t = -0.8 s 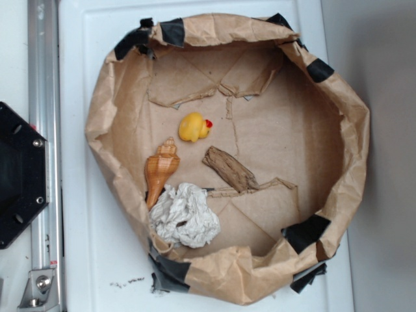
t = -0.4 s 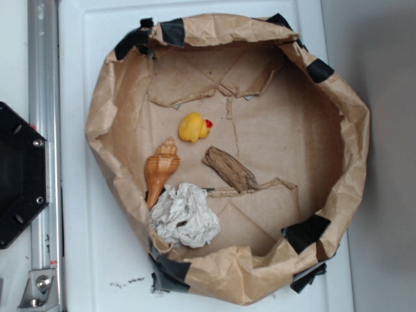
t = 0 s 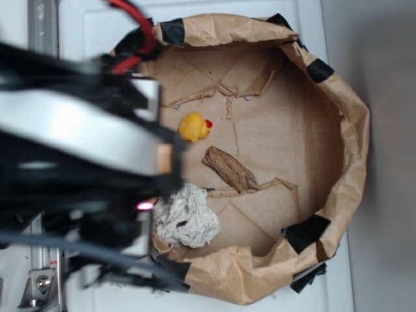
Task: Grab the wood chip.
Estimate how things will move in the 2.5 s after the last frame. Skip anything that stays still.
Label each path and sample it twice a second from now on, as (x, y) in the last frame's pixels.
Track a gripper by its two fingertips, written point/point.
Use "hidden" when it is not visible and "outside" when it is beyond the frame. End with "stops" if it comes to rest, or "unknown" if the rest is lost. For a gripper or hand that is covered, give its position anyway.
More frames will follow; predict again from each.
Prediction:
crumpled white paper: (185, 216) (185, 216) (184, 218) (187, 221) (183, 219) (177, 216)
black robot gripper: (151, 101)/(143, 237) (205, 84)/(193, 185) (212, 105)/(199, 179) (227, 144)/(219, 178) (223, 146)/(216, 170) (210, 137)/(203, 160)

